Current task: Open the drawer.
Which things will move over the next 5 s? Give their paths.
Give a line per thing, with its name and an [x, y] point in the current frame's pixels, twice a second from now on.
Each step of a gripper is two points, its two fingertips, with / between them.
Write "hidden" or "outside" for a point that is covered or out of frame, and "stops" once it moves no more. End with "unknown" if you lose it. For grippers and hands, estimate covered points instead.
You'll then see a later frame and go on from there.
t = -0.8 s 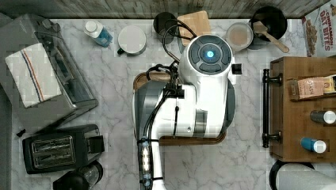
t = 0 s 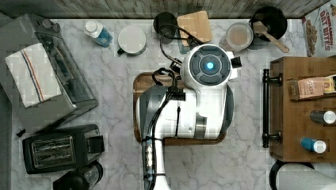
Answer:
wooden drawer with black handle: [309, 108] [309, 108] [309, 108] [309, 108] [309, 108] [309, 108] [309, 108] [309, 108] [309, 108] [307, 108] [288, 108]
gripper: [205, 85]/[182, 71] [221, 95]/[196, 92] [258, 107]/[234, 101] [278, 110]/[255, 105] [285, 97]/[260, 93] [278, 99]/[254, 96] [276, 105]/[254, 102] [272, 110]/[251, 107] [270, 110]/[249, 107] [268, 111]/[247, 110] [250, 109]/[230, 104]

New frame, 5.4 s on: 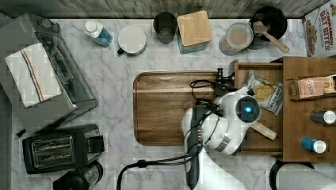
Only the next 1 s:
wooden drawer with black handle: [265, 108] [256, 108] [256, 108]
small bag of chips: [264, 92] [257, 92] [257, 92]
pale wrapped snack bar: [261, 129] [250, 129] [250, 129]
gripper: [223, 108]/[203, 103] [214, 108]/[194, 103] [215, 108]/[194, 103]

